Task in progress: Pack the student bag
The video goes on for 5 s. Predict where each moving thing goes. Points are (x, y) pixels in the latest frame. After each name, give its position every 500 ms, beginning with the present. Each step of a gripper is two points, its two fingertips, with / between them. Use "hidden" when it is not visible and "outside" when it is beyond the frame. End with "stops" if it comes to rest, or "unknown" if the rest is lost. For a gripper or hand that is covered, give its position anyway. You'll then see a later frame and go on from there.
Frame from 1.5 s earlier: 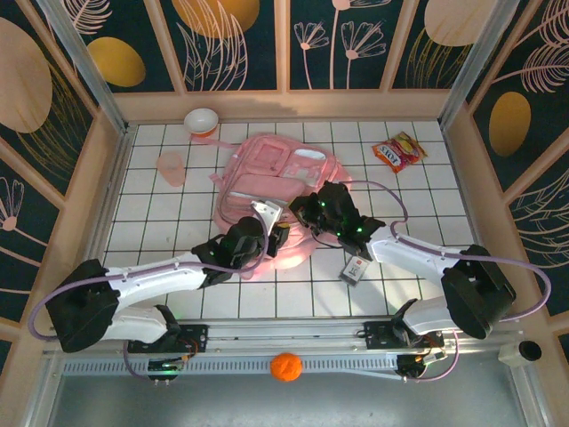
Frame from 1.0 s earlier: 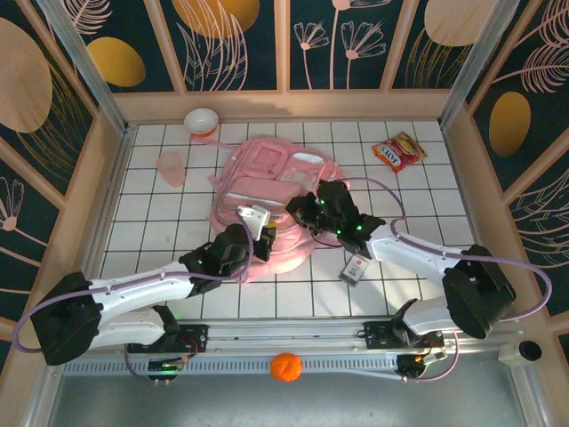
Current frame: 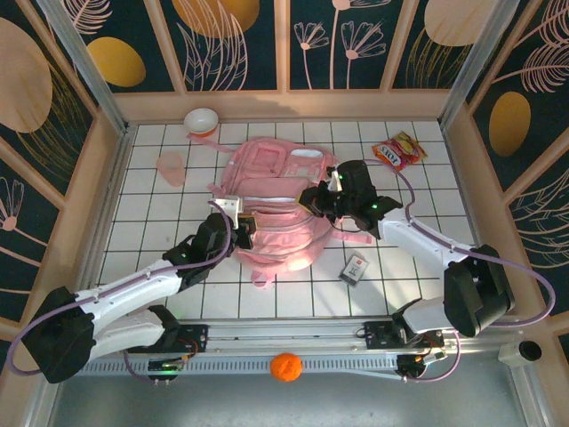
pink backpack: (278, 204) (282, 205) (285, 206) (287, 206) (290, 206) (290, 206) (290, 208) stops
robot's left gripper: (252, 218)/(252, 218) (251, 217)/(251, 217) (246, 215)/(247, 215) (253, 219)/(253, 219) (260, 220)/(260, 220) (258, 219)/(258, 219) (241, 210)/(241, 210) (238, 196)/(255, 206) (262, 199)/(270, 218) (270, 206)/(271, 209) (265, 196)/(265, 197)
robot's right gripper: (297, 201)/(297, 201) (297, 202)/(297, 202) (308, 198)/(309, 199) (321, 185)/(334, 185) (277, 216)/(286, 200) (274, 210)/(274, 210) (283, 208)/(283, 208) (283, 210)/(283, 210) (281, 212)/(281, 211) (281, 208)/(281, 208) (306, 190)/(317, 186)

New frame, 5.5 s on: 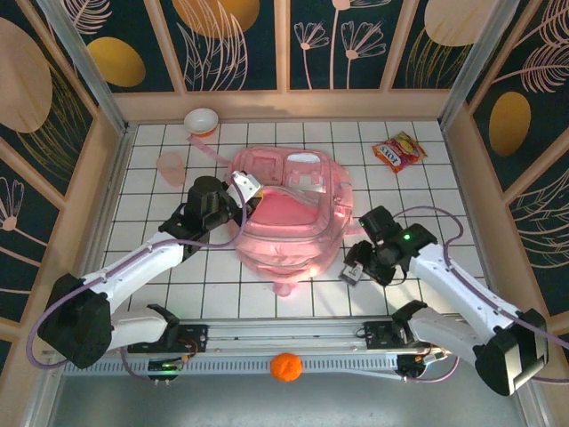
pink backpack: (290, 212) (290, 212) (290, 212) (290, 212) (289, 212) (289, 212) (284, 208) (278, 203) stops
small grey-white box: (354, 270) (354, 270) (356, 270) (358, 263) (339, 228) (308, 197) (290, 197) (285, 193) (285, 195) hidden hidden
robot's left gripper: (258, 190)/(258, 190) (258, 189)/(259, 190) (259, 189)/(259, 189) (259, 189)/(260, 189) (260, 189)/(260, 190) (263, 188)/(264, 188) (264, 186)/(265, 187) (264, 186)/(265, 187) (266, 188)/(267, 189) (266, 207)/(267, 208) (264, 206)/(267, 216)
robot's right gripper: (351, 264)/(370, 276) (345, 268)/(365, 280) (344, 270)/(362, 280) (351, 271)/(365, 277) (336, 221)/(349, 221) (292, 216)/(299, 201) (295, 211)/(299, 196) (296, 211)/(303, 189) (307, 198)/(324, 182) (304, 220)/(316, 229) (292, 202)/(297, 215)

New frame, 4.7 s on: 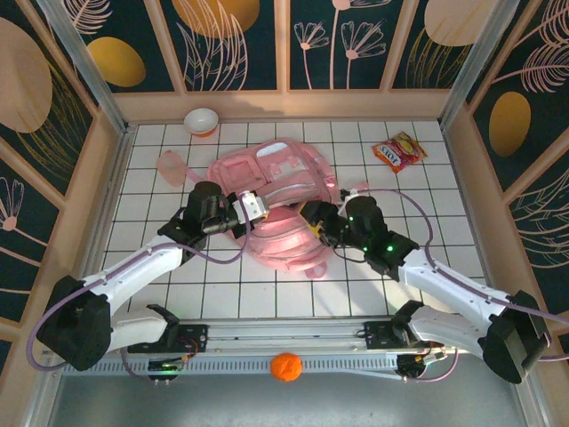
robot's left gripper: (266, 208)/(266, 209) (260, 203)/(265, 221) (229, 206)/(238, 221) (238, 211)/(250, 238) (238, 213)/(251, 238) (243, 222)/(251, 238) (248, 229)/(249, 229) (250, 231)/(250, 231) (251, 232)/(252, 233) (266, 235)/(267, 238) (256, 217)/(264, 240)
robot's right gripper: (299, 211)/(307, 223) (292, 203)/(299, 216) (318, 204)/(329, 215) (313, 209)/(323, 219) (313, 213)/(324, 224) (310, 216)/(320, 226) (303, 216)/(316, 221) (282, 235)/(291, 220) (282, 221)/(282, 221) (282, 214)/(282, 214) (290, 222)/(290, 222)

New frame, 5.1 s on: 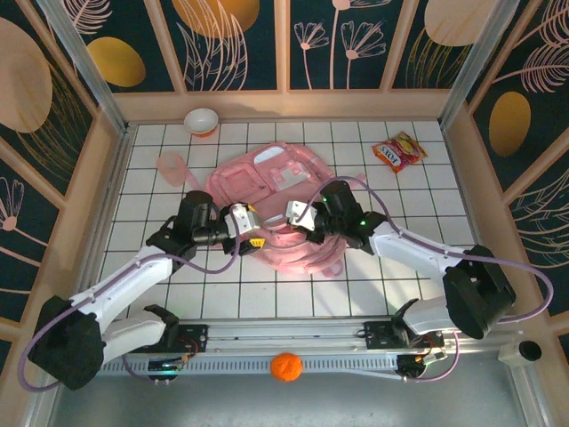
pink backpack: (279, 207) (283, 210) (287, 213) (290, 214) (292, 214) (292, 214) (291, 214) (291, 214) (293, 211) (296, 208) (289, 210)
robot's left gripper: (256, 215)/(263, 239) (264, 220)/(266, 234) (277, 229)/(277, 229) (280, 228)/(280, 228) (281, 226)/(281, 227) (282, 226)/(282, 227) (280, 228)/(280, 228) (280, 228)/(281, 228) (281, 225)/(281, 226) (269, 223)/(269, 223) (231, 219)/(243, 219)
robot's right gripper: (292, 223)/(292, 223) (293, 225)/(293, 225) (297, 217)/(306, 210) (293, 237)/(306, 237) (291, 233)/(303, 232) (300, 232)/(301, 232) (315, 231)/(321, 232) (291, 239)/(305, 239) (300, 234)/(300, 234) (335, 226)/(335, 226) (306, 241)/(306, 241)

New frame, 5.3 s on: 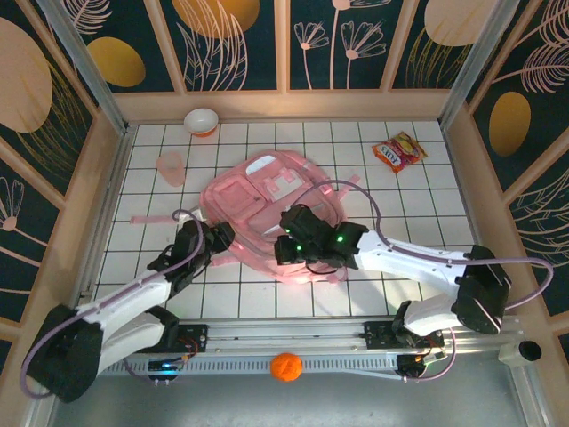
pink backpack: (276, 214) (289, 216) (289, 216) (290, 216) (286, 215) (282, 215) stops
robot's left gripper: (219, 231)/(229, 227) (230, 201)/(241, 192) (246, 224)/(253, 211) (252, 239)/(260, 225) (258, 233)/(258, 232) (246, 225)/(246, 225) (232, 210)/(243, 198) (229, 184)/(243, 184) (267, 211)/(272, 225) (281, 221)/(282, 235) (283, 226)/(283, 226)
robot's right gripper: (279, 251)/(279, 251) (267, 245)/(267, 245) (266, 242)/(266, 242) (265, 244)/(265, 244) (272, 245)/(272, 245) (306, 240)/(306, 240) (295, 246)/(295, 246) (296, 240)/(296, 240) (296, 240)/(296, 240) (296, 240)/(296, 240) (303, 233)/(303, 233)

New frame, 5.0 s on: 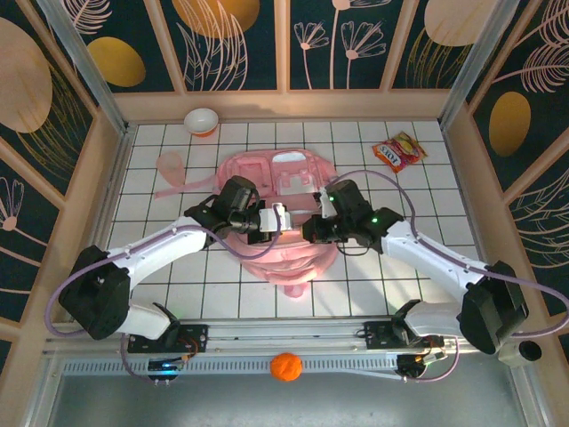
pink backpack: (279, 215) (279, 215) (278, 215) (278, 215) (278, 215) (278, 215) (277, 213) (268, 220) stops
robot's left gripper: (283, 225)/(283, 226) (278, 228)/(278, 229) (279, 218)/(280, 233) (289, 215)/(292, 236) (289, 222)/(289, 223) (299, 225)/(300, 245) (298, 229)/(299, 233) (278, 232)/(279, 233) stops
robot's right gripper: (304, 233)/(304, 233) (337, 218)/(337, 218) (338, 213)/(341, 213) (352, 194)/(361, 195) (358, 196)/(375, 197) (354, 199)/(370, 199) (352, 202)/(368, 201) (338, 217)/(349, 208) (308, 242)/(314, 228) (298, 238)/(302, 226) (301, 227)/(301, 227)

